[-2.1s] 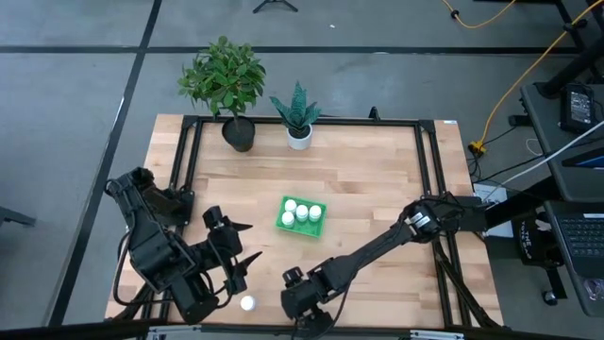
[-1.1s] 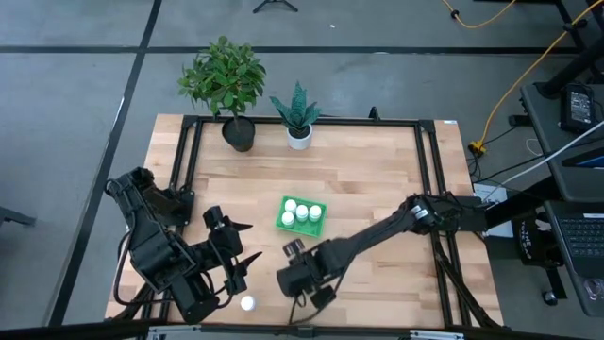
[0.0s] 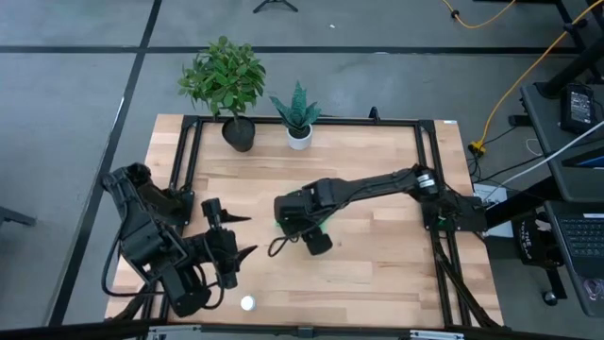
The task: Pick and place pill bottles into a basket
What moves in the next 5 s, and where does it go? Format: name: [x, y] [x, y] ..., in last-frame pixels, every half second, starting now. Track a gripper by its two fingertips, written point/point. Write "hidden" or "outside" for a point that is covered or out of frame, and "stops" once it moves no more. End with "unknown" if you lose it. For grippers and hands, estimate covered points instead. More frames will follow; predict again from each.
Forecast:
robot's left gripper: [251, 219]/[257, 245] [241, 183]/[251, 206] [248, 170]/[260, 191] [250, 171]/[263, 191] [250, 170]/[263, 191] [251, 171]/[263, 192] [250, 171]/[262, 192] [250, 171]/[262, 192] [249, 177]/[257, 199] [252, 193]/[263, 215] [280, 208]/[297, 222]
robot's right gripper: [303, 237]/[298, 227] [313, 230]/[309, 219] [315, 227]/[311, 217] [318, 229]/[313, 219] [315, 230]/[310, 220] [315, 233]/[311, 223] [316, 235]/[311, 222] [315, 235]/[309, 221] [330, 187]/[330, 169] [385, 200]/[382, 181] [421, 214]/[412, 195]

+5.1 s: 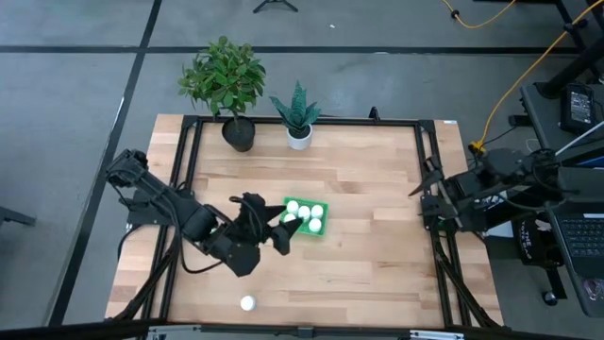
robot's left gripper: [286, 207]/[302, 218] [299, 191]/[315, 203] [297, 186]/[314, 196] [296, 178]/[314, 194] [265, 213]/[279, 233] [245, 240]/[255, 261] [239, 249]/[253, 269] [243, 283]/[256, 305] [240, 295]/[255, 316] [243, 293]/[257, 310] [248, 297]/[255, 306]
robot's right gripper: [418, 215]/[409, 196] [415, 216]/[407, 197] [415, 216]/[407, 197] [414, 215]/[406, 197] [403, 196]/[401, 178] stops

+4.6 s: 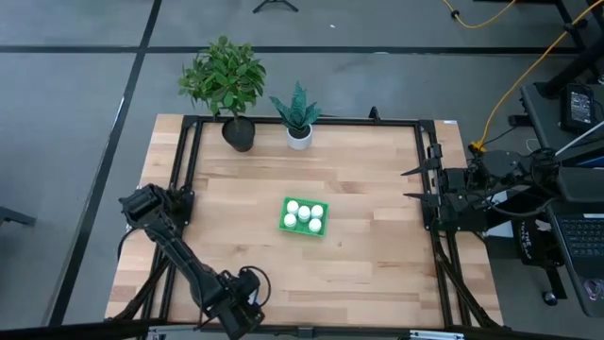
white pill bottle: [249, 300] [250, 299] [268, 283] [295, 226] hidden hidden hidden hidden hidden hidden hidden
robot's left gripper: [245, 293]/[257, 308] [248, 297]/[255, 306] [270, 284]/[276, 294] [287, 238]/[292, 250] [304, 208]/[307, 219] [307, 215]/[309, 225] stops

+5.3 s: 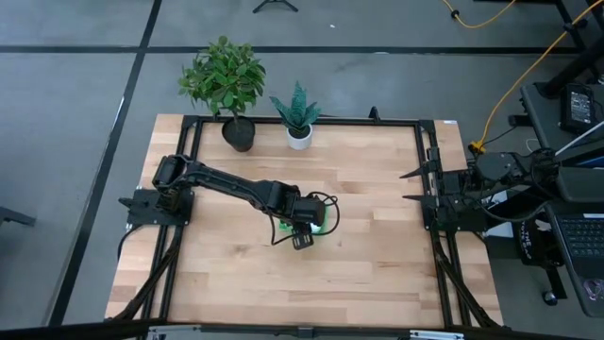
robot's left gripper: [304, 216]/[307, 227] [300, 219]/[303, 229] [304, 217]/[307, 227] [305, 222]/[308, 232] [305, 224]/[308, 236] [305, 222]/[309, 237] [314, 181]/[320, 200] [272, 147]/[277, 169] [263, 178]/[257, 192] [257, 193]/[253, 206] [255, 194]/[254, 205]
robot's right gripper: [402, 197]/[400, 179] [402, 197]/[400, 179] [402, 197]/[399, 179] [402, 197]/[400, 179] [402, 197]/[400, 179] [402, 197]/[400, 179] [402, 196]/[399, 178] [420, 181]/[420, 162] [428, 178]/[427, 161] stops

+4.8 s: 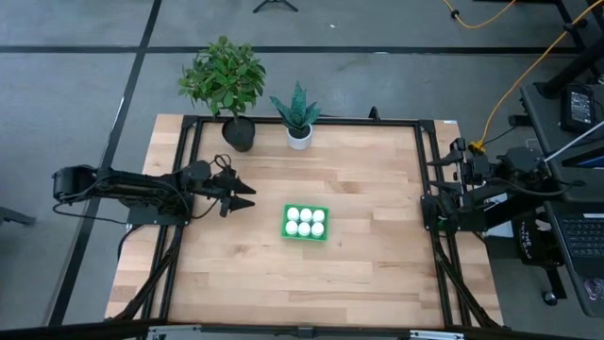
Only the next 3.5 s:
robot's left gripper: [256, 193]/[255, 204] [248, 192]/[243, 204] [239, 183]/[231, 197] stops

